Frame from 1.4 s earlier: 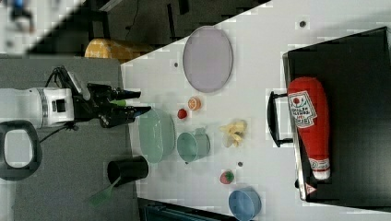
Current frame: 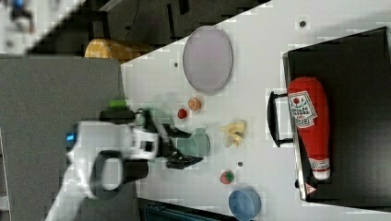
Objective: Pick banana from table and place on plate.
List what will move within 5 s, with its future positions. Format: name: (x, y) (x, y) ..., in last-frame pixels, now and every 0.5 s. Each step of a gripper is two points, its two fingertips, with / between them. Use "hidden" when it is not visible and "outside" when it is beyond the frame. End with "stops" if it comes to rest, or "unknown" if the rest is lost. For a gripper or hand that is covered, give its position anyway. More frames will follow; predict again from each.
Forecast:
peeled toy banana: (235, 131) (235, 131) (234, 131) (232, 131) (222, 132) (204, 134) (186, 137) (179, 127) (186, 102) (193, 77) (201, 68)
black two-finger gripper: (191, 135)/(203, 159) (206, 123)/(219, 145) (218, 116)/(232, 135) (222, 122)/(233, 137) (215, 126)/(224, 139) (196, 129)/(205, 141) (177, 133)/(187, 143) (171, 124)/(179, 133) (180, 101)/(187, 108) (189, 78)/(195, 83) (190, 65)/(198, 73)

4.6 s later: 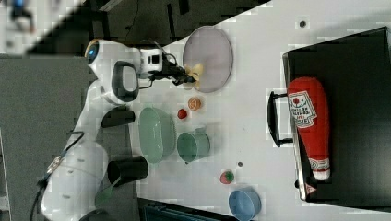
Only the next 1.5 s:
peeled toy banana: (194, 74) (202, 67) (206, 63) (204, 62)
black two-finger gripper: (190, 76)/(195, 80) (190, 63)/(199, 72) (186, 58)/(197, 69) (175, 61)/(187, 76)

